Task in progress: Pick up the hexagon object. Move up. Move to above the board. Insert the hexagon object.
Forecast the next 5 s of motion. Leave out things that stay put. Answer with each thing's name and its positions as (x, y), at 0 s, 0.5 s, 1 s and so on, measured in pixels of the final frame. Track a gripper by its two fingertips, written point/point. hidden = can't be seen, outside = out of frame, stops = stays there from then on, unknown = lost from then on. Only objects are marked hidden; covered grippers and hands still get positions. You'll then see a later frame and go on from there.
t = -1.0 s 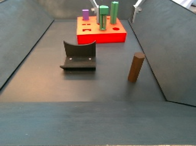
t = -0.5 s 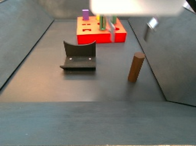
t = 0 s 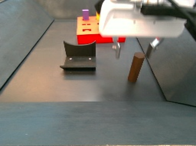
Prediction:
brown hexagonal peg: (136, 67) (135, 66) (134, 62) (134, 55) (134, 48) (133, 34) (132, 12) (129, 4) hidden hidden hidden
gripper: (119, 58)/(146, 58) (130, 65)/(142, 65) (129, 61)/(141, 61) (127, 60)/(139, 60) (129, 46)/(142, 47) (127, 30)/(141, 30) (128, 2)/(144, 3) outside outside outside outside

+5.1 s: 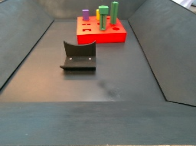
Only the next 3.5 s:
brown hexagonal peg: hidden (118, 1) (117, 6) (120, 14) (121, 18) (122, 19) (123, 20) (124, 21)
red board with colored pegs: (101, 30) (101, 30) (101, 30) (101, 30) (102, 30) (103, 30) (105, 30) (106, 30)
gripper: outside outside outside (116, 11)/(124, 10) (116, 15)/(124, 14) (114, 18)/(121, 16) (121, 20)/(127, 18) (123, 20)/(129, 19)

